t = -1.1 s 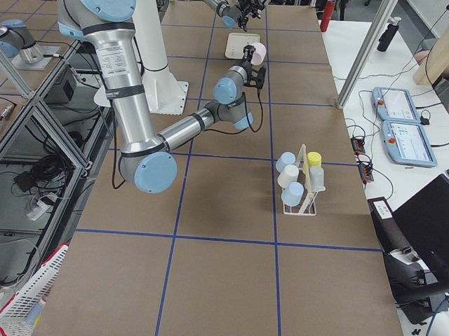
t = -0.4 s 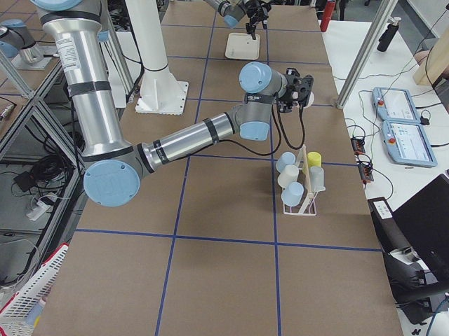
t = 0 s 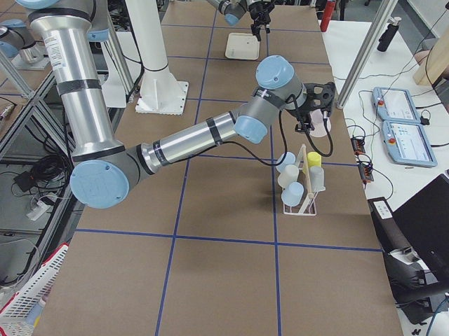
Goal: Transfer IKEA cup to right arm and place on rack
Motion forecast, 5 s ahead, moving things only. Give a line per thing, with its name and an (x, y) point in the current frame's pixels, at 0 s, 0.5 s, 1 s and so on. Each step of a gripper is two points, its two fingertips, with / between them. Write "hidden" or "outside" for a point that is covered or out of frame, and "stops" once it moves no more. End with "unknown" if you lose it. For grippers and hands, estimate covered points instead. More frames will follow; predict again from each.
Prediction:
pale pink cup: (319, 123) (338, 151) (343, 168) (337, 178) (333, 182) (330, 185) (326, 188) (324, 190) (319, 195) stops
robot's left gripper: (260, 39)/(268, 32) (268, 37)/(274, 32) (272, 32)/(278, 30) (273, 30)/(278, 30) (273, 30)/(278, 29) (272, 31)/(278, 30) (273, 31)/(278, 30) (273, 31)/(278, 30) (273, 30)/(278, 30) (274, 20)/(277, 23) (268, 5)/(267, 11)
robot's right gripper: (314, 110)/(312, 127) (335, 138)/(334, 155) (343, 158)/(344, 173) (333, 167)/(334, 181) (329, 171)/(331, 185) (325, 174)/(327, 188) (321, 177)/(323, 191) (319, 178)/(321, 192) (319, 173)/(322, 192) (323, 162)/(327, 182) (311, 163)/(313, 185)

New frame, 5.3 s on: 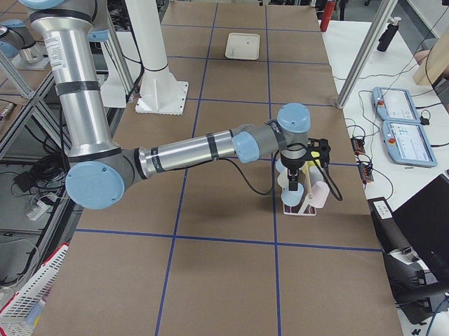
robot's left gripper: outside/(261, 4) outside outside outside outside outside outside outside outside outside outside
robot's right gripper: (292, 166)/(292, 188) (266, 176)/(267, 198) (259, 178)/(262, 200) (259, 177)/(263, 198) (257, 177)/(260, 198) (259, 178)/(261, 199) (256, 181)/(256, 204) (256, 181)/(256, 204) (262, 179)/(262, 202) (262, 184)/(262, 207) (261, 185)/(261, 208)

